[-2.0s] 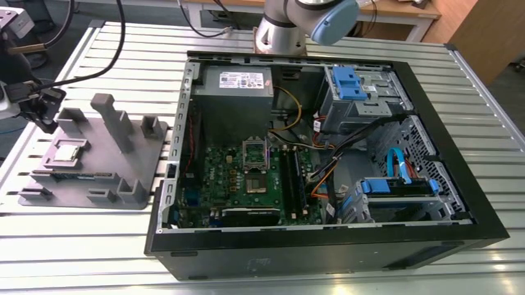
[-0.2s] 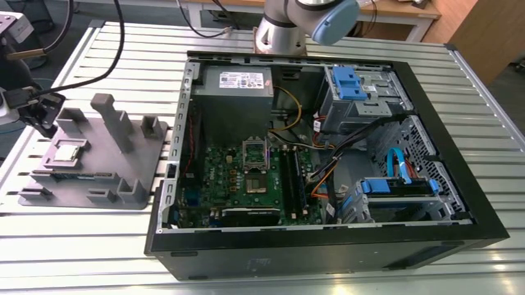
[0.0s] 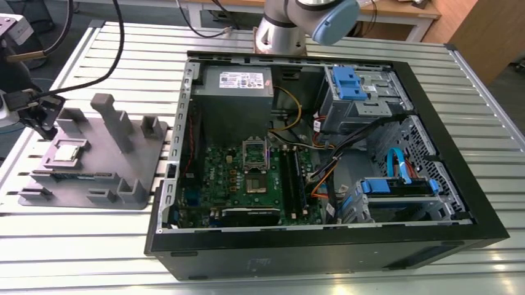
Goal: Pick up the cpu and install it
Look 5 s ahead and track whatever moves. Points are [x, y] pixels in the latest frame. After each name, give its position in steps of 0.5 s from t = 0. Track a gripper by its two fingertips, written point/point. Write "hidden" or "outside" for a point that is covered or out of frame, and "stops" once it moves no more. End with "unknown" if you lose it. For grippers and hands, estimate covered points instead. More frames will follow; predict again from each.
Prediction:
gripper: [56, 144]/[56, 144] [57, 148]/[57, 148] [59, 150]/[59, 150] [62, 153]/[61, 153] [64, 155]/[63, 155] [65, 156]/[64, 156] stops

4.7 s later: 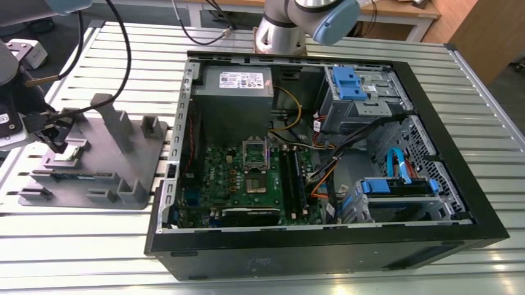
gripper: [67, 158]/[67, 158] [68, 158]/[66, 158] [74, 158]/[60, 158] [78, 158]/[55, 157] [79, 158]/[53, 157] [80, 159]/[54, 158] [82, 161]/[56, 159] stops

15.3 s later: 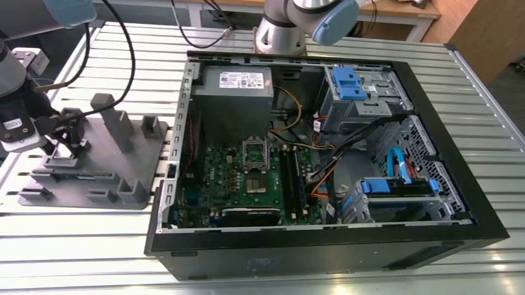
silver square CPU: [65, 152] [65, 152] [65, 152] [65, 152] [64, 152] [63, 151] [62, 149] [61, 148] [59, 146] [57, 144] [52, 138]
gripper: [82, 159]/[58, 160] [82, 160]/[59, 160] [82, 159]/[59, 160] [82, 160]/[59, 160] [81, 160]/[61, 160] [81, 160]/[61, 160] [80, 159]/[61, 160] [79, 158]/[59, 158] [78, 156]/[58, 157] [76, 154]/[55, 154] [73, 151]/[52, 151]

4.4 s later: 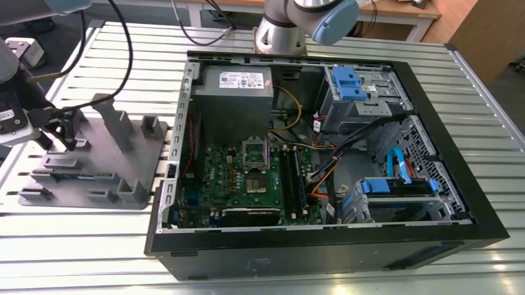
silver square CPU: [58, 145] [53, 139] [48, 134] [43, 128] [37, 122] [28, 112] [19, 102] [9, 92] hidden hidden hidden
gripper: [76, 155]/[56, 155] [73, 151]/[53, 152] [69, 146]/[48, 147] [63, 139]/[41, 140] [56, 131]/[33, 131] [48, 123]/[24, 123] [40, 113]/[15, 113] [31, 103]/[5, 103] [21, 92]/outside [10, 79]/outside outside

